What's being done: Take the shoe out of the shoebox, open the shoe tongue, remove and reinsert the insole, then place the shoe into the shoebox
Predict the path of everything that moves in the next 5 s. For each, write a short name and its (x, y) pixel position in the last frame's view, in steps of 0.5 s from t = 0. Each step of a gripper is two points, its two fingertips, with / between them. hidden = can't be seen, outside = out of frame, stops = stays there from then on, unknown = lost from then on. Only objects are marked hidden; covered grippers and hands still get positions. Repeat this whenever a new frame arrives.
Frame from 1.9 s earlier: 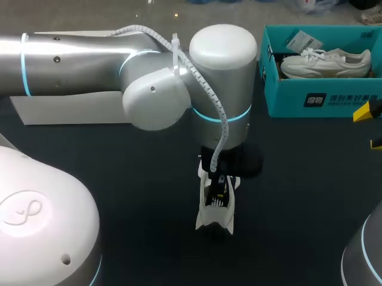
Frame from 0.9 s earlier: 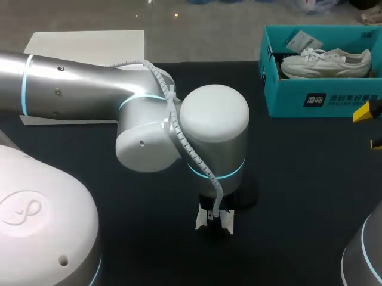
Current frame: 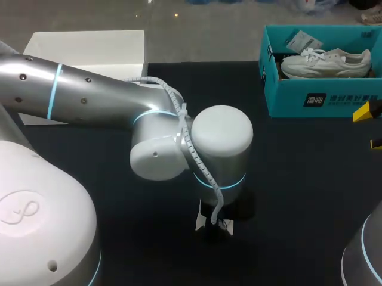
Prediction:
white sneaker with black logo: (217, 189) (216, 183) (215, 159) (219, 133) (225, 103) (229, 81) (226, 80) (223, 78) (195, 66) (157, 59) (122, 60)
robot's left gripper: (214, 217)/(213, 236) (214, 226)/(214, 232) (210, 204)/(210, 210) (216, 180)/(216, 186) (221, 151)/(221, 158) (228, 122)/(228, 128) (228, 122)/(227, 129) (227, 123)/(226, 129) (201, 110)/(201, 116) (154, 93)/(154, 99) (118, 92)/(118, 97)

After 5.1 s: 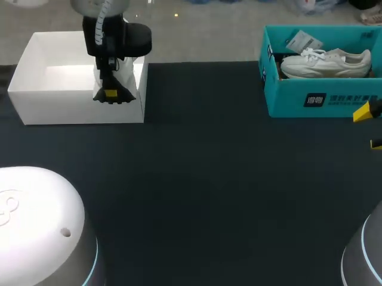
white sneaker with black logo: (115, 61) (104, 56) (89, 51) (66, 50) (48, 47) (39, 45) (32, 38) (28, 32) (31, 31) (36, 30) (47, 29)
robot's left gripper: (113, 90)/(112, 95) (98, 78)/(98, 82) (80, 83)/(79, 88) (59, 84)/(58, 89) (34, 78)/(33, 82) (36, 73)/(35, 78) (11, 64)/(8, 68) (15, 59)/(13, 62) (17, 57)/(15, 60) (19, 54)/(16, 57) (16, 52)/(11, 56)

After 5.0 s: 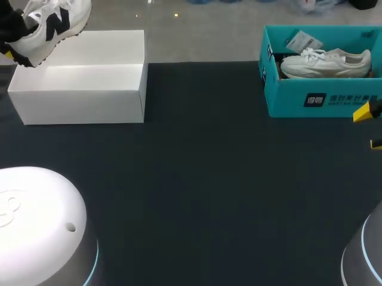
white sneaker with black logo: (47, 29) (54, 42) (61, 55) (60, 51) (60, 46) (60, 43) (62, 47) (69, 52) (78, 64) (83, 79) (86, 90)
robot's left gripper: (16, 52)/(11, 56) (11, 60)/(6, 63) (8, 60)/(2, 61) (6, 55)/outside (8, 47)/(2, 47) (8, 46)/(2, 46) (14, 48)/(8, 48) (25, 54)/(20, 53) (36, 65)/(31, 65) (42, 81)/(37, 81) (45, 93)/(41, 93)

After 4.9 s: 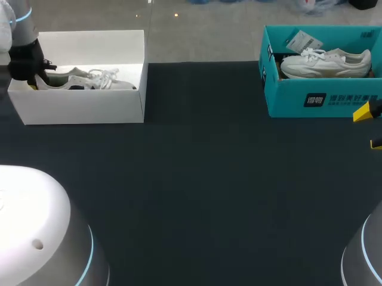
robot's left gripper: (45, 91)/(40, 91) (46, 99)/(42, 99) (51, 97)/(39, 96) (55, 80)/(29, 80) (48, 58)/(19, 59) (40, 40)/(10, 43) stops
robot's right gripper: (354, 120)/(370, 144) (354, 120)/(370, 144) (354, 120)/(370, 144) (354, 120)/(370, 144) (354, 120)/(370, 144) (354, 120)/(370, 144) (354, 120)/(370, 144) (351, 112)/(370, 132) (348, 83)/(371, 98) (365, 56)/outside (368, 42)/outside

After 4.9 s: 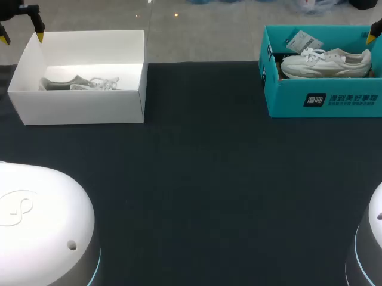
white sneaker with black toe tip: (326, 66) (326, 66) (326, 66) (326, 66) (326, 66) (326, 66) (326, 66) (326, 66) (326, 66) (326, 66) (327, 74)
robot's right gripper: (368, 43)/outside (372, 41)/outside (375, 32)/outside (374, 34)/outside (372, 34)/outside (364, 39)/outside (361, 53)/outside (356, 52)/outside (356, 60)/outside (358, 69)/(376, 72) (364, 71)/(367, 72)

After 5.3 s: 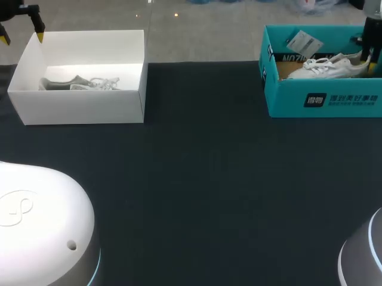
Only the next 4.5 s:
white sneaker with black toe tip: (328, 73) (335, 60) (345, 42) (352, 23) (355, 10) (355, 12) (352, 19) (342, 38) (329, 65) (316, 92)
robot's right gripper: (366, 68)/(369, 68) (373, 51)/(375, 51) outside outside outside outside outside outside outside (366, 74)/(369, 74)

